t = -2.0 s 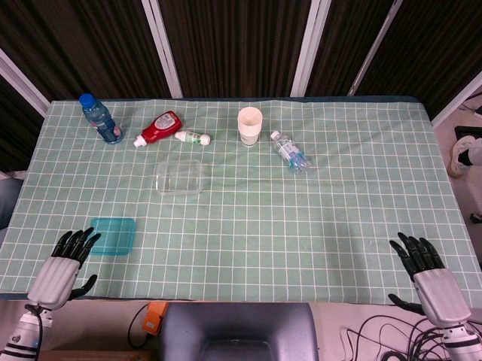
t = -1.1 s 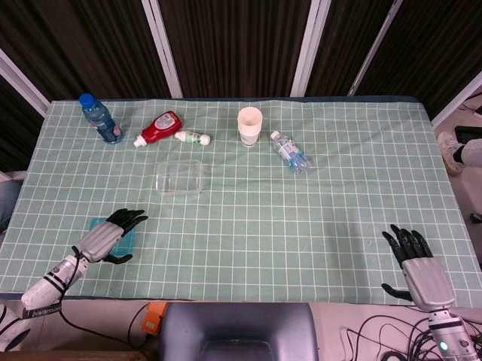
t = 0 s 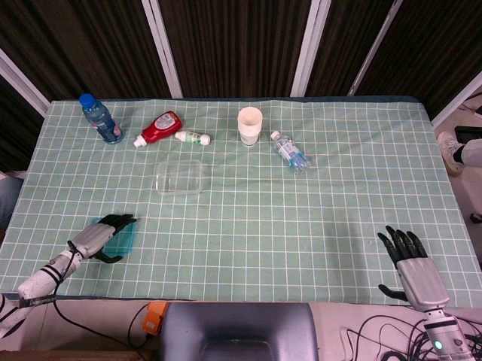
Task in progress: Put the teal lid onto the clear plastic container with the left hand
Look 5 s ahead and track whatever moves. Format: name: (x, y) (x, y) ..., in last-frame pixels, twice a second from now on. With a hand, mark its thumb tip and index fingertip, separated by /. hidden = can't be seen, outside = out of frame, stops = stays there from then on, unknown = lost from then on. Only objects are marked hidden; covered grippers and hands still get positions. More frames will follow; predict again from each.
teal plastic lid: (111, 236) (111, 235) (108, 234) (110, 231) (136, 199) (163, 178) (177, 175) (176, 177) stops
left robot hand: (121, 257)/(136, 220) (120, 255)/(133, 218) (118, 254)/(130, 216) (120, 251)/(132, 211) (145, 220)/(156, 177) (174, 197)/(181, 156) (190, 192)/(194, 153) (191, 195)/(196, 157) (190, 196)/(196, 158) stops
right robot hand: (380, 286)/(378, 234) (380, 286)/(378, 234) (379, 287)/(377, 235) (379, 286)/(378, 234) (381, 283)/(380, 231) (383, 280)/(384, 228) (385, 280)/(386, 226) stops

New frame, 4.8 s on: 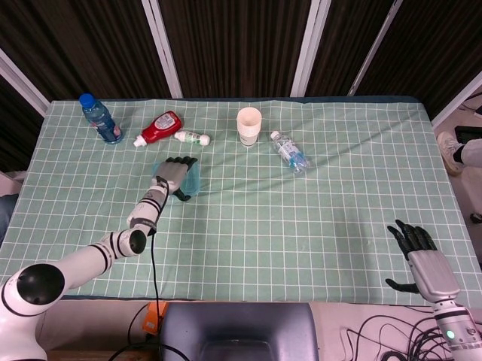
left robot hand: (189, 197)/(197, 159) (188, 199)/(195, 162) (188, 199)/(197, 162) (193, 205)/(205, 165) (189, 213)/(204, 173) (183, 218)/(198, 180) (182, 221)/(197, 184) (181, 220)/(197, 182) (174, 217)/(190, 178) (163, 218)/(178, 180) (158, 220)/(174, 182)
right robot hand: (387, 281)/(388, 226) (387, 281)/(388, 226) (387, 281)/(388, 226) (385, 281)/(385, 227) (382, 282)/(382, 229) (381, 283)/(380, 229) stops

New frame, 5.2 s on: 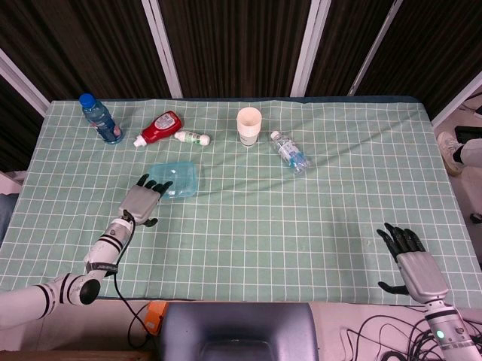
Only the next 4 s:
left robot hand: (157, 220)/(172, 183) (158, 220)/(173, 183) (161, 213)/(175, 174) (159, 204)/(169, 165) (158, 205)/(169, 167) (157, 206)/(168, 169) (158, 208)/(169, 170) (158, 208)/(168, 171) (162, 207)/(173, 170)

